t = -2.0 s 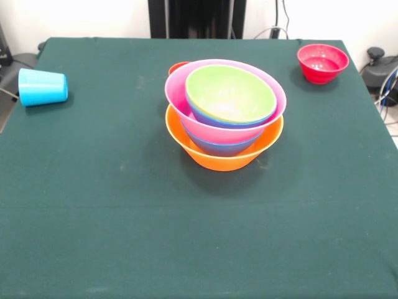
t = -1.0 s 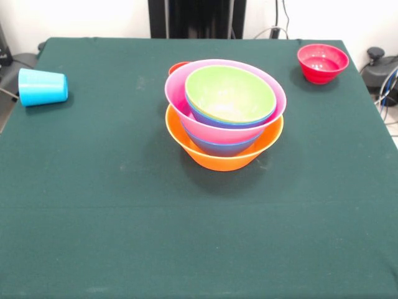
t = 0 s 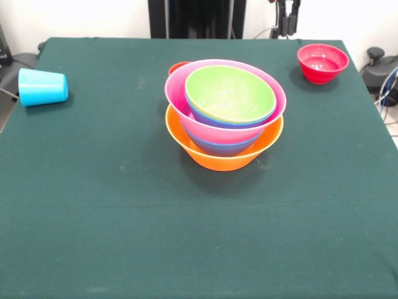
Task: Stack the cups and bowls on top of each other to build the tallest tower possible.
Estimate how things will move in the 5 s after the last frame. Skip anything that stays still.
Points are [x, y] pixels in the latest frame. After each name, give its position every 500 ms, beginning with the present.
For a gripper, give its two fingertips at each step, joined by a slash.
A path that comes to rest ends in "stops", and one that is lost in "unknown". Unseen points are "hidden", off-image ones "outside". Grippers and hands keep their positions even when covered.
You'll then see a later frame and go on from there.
gripper: [290, 34]/[290, 34] [292, 43]/[292, 43] [289, 46]/[289, 46] [290, 46]/[290, 46] [298, 44]/[276, 47] [293, 44]/[270, 47] [298, 51]/[277, 54] [320, 68]/[301, 72] [321, 76]/[303, 80] [308, 85]/[291, 89] [308, 85]/[290, 87]

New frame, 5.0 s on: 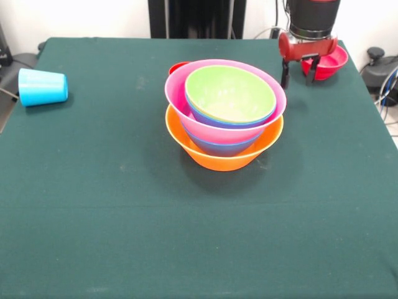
gripper: [308, 85]/[290, 88] [318, 63]/[297, 66] [329, 33]/[308, 35] [333, 31]/[313, 34] [326, 27]/[308, 30] [307, 37]/[289, 39] [280, 50]/[264, 52] [274, 52]/[258, 55] [280, 48]/[264, 50] [293, 41]/[276, 43] [295, 40]/[278, 42]

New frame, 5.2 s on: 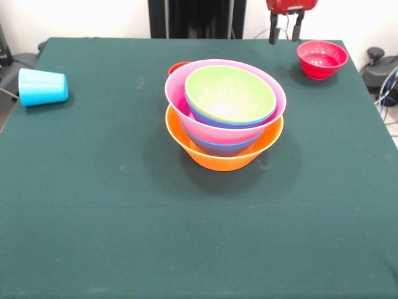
gripper: [294, 41]/[278, 43] [293, 50]/[277, 53] [301, 54]/[285, 57] [305, 55]/[289, 59] [309, 47]/[292, 51] [314, 35]/[296, 39] [314, 33]/[296, 37] [302, 37]/[284, 41] [293, 41]/[276, 45] [299, 39]/[283, 44] [308, 39]/[291, 45]

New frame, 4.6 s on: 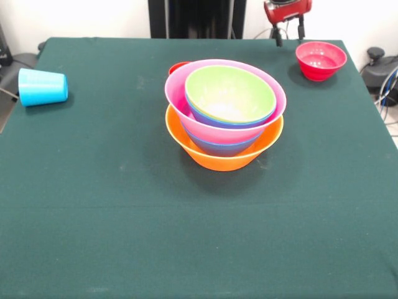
gripper: [302, 39]/[285, 45] [311, 40]/[294, 46] [309, 43]/[291, 50] [308, 41]/[290, 48] [311, 35]/[294, 43] [311, 34]/[295, 42] [310, 37]/[293, 44] [312, 34]/[294, 42] [311, 33]/[293, 41] [311, 34]/[293, 41] [311, 39]/[294, 46]

